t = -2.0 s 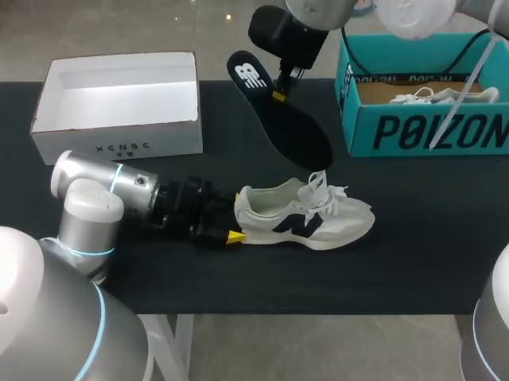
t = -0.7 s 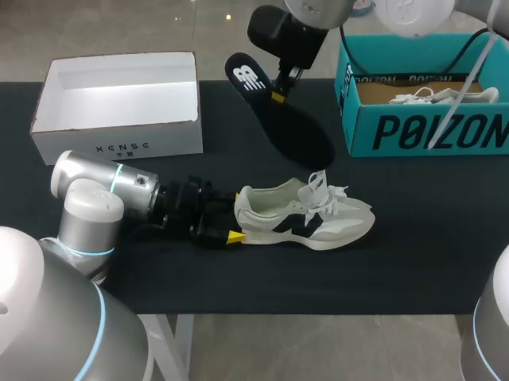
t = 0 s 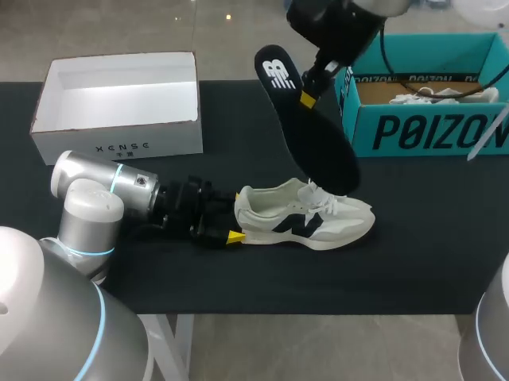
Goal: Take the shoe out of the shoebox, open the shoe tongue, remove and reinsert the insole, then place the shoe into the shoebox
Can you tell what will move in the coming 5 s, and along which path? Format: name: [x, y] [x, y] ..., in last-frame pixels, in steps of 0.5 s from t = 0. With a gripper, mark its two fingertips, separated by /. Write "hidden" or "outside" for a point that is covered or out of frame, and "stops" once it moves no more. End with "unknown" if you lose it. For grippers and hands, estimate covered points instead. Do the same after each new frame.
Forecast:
black and blue insole: [309, 125] [318, 127] [311, 133] [310, 131] [319, 118] [330, 106] [335, 102] stops
robot's left gripper: [248, 211]/[244, 238] [248, 211]/[244, 238] [248, 211]/[244, 238] [248, 211]/[244, 238] [248, 211]/[244, 238] [248, 211]/[244, 238] [248, 211]/[244, 238] [246, 209]/[242, 238] [232, 208]/[226, 240] [219, 194]/[211, 224] [230, 183]/[219, 211]
robot's right gripper: [307, 104]/[307, 104] [319, 109]/[320, 108] [316, 113]/[316, 113] [315, 114]/[316, 114] [324, 99]/[325, 99] [341, 82]/[342, 82] stops

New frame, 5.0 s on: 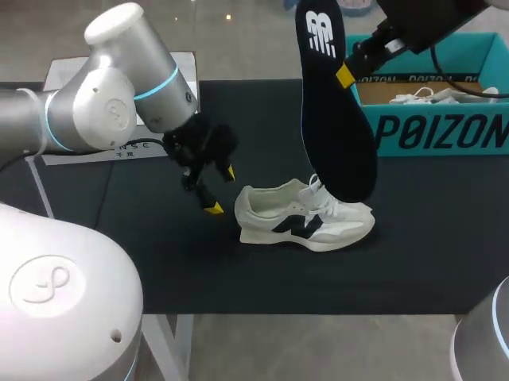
black and blue insole: [335, 102] [335, 102] [335, 102] [344, 99] [351, 97] [350, 102] stops
robot's left gripper: [229, 184]/[219, 212] [229, 177]/[219, 207] [221, 175]/[210, 205] [221, 175]/[210, 205] [221, 175]/[210, 205] [229, 169]/[217, 200] [258, 162]/[248, 193] [273, 180]/[264, 208] [278, 191]/[273, 208] [279, 200]/[278, 202] [284, 192]/[283, 193]
robot's right gripper: [342, 82]/[342, 82] [341, 82]/[342, 82] [341, 82]/[342, 82] [365, 67]/[365, 67] [358, 78]/[359, 78] stops

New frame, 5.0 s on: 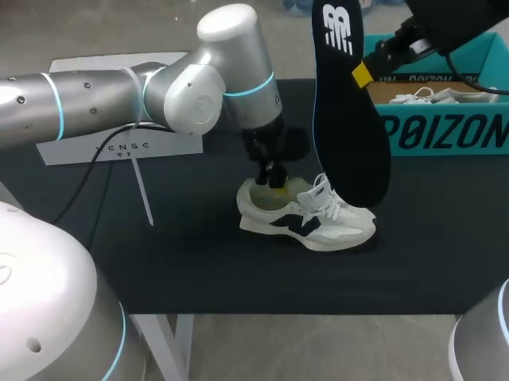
white sneaker: [306, 214] [301, 192] [292, 190] [288, 195] [287, 195] [294, 193] [308, 189] [314, 193] [312, 210] [311, 222] [309, 235]
robot's left gripper: [284, 192]/[283, 193] [282, 160]/[282, 161] [279, 158]/[278, 158] [284, 161]/[282, 161] [284, 161]/[282, 161] [284, 161]/[282, 161] [315, 155]/[314, 155] [332, 166]/[330, 166] [327, 184]/[325, 184] [323, 199]/[321, 198] [324, 208]/[322, 208]

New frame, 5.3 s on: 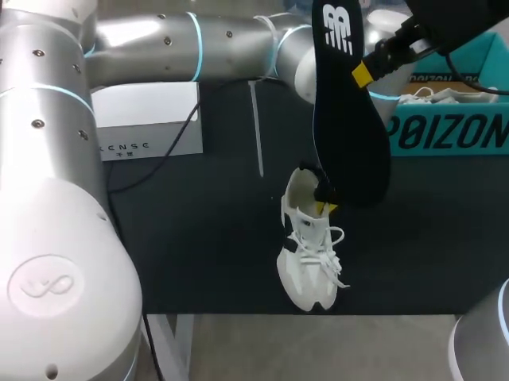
robot's left gripper: [322, 213]/[319, 212] [347, 192]/[316, 189] [342, 147]/[302, 156] [318, 150]/[279, 168] [314, 151]/[280, 175] [315, 146]/[286, 173] [314, 147]/[285, 174] [303, 150]/[281, 179] [281, 147]/[275, 178] [294, 129]/[290, 162] [301, 128]/[296, 161]

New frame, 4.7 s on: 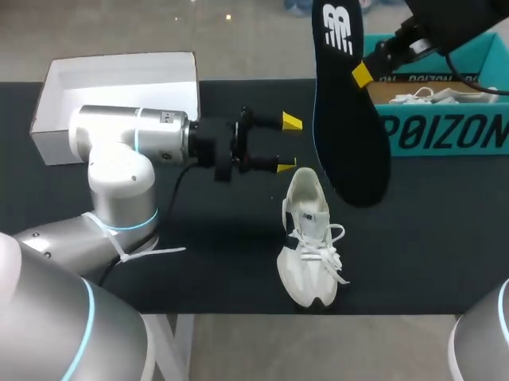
black and blue insole: [350, 102] [350, 102] [371, 106] [361, 125] [351, 143] [338, 154] [322, 154] [314, 154] [312, 157] [308, 165] [304, 168]
robot's left gripper: [301, 128]/[295, 161] [301, 127]/[296, 160] [301, 128]/[296, 160] [301, 127]/[295, 160] [301, 128]/[296, 160] [304, 126]/[299, 157] [307, 130]/[300, 160] [305, 142]/[301, 159] [305, 152]/[305, 153] [301, 157]/[300, 159] [295, 158]/[295, 159]
robot's right gripper: [357, 81]/[358, 81] [357, 81]/[358, 81] [379, 85]/[379, 85] [406, 129]/[406, 129] [374, 136]/[375, 136] [343, 132]/[343, 132] [324, 131]/[324, 131] [318, 129]/[319, 130] [318, 135]/[318, 135] [327, 128]/[346, 132] [344, 119]/[381, 114]

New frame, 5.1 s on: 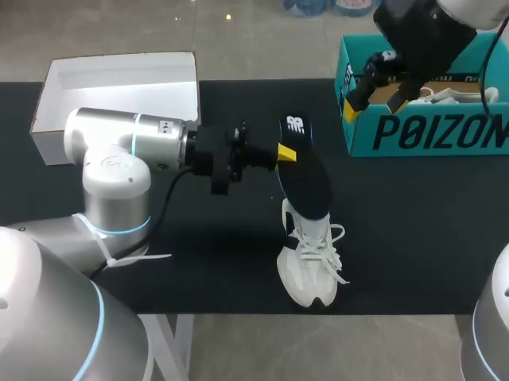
black and blue insole: [304, 168] [304, 166] [304, 165] [303, 164] [303, 163] [299, 147] [298, 139] [298, 130] [300, 118] [297, 111] [297, 109]
robot's left gripper: [295, 159]/[295, 160] [296, 157]/[295, 158] [296, 156]/[296, 157] [297, 155]/[297, 156] [295, 153]/[295, 155] [290, 140]/[290, 142] [290, 133]/[290, 135] [289, 132]/[289, 134] [292, 120]/[292, 122] [291, 119]/[291, 120] [291, 116]/[291, 118]

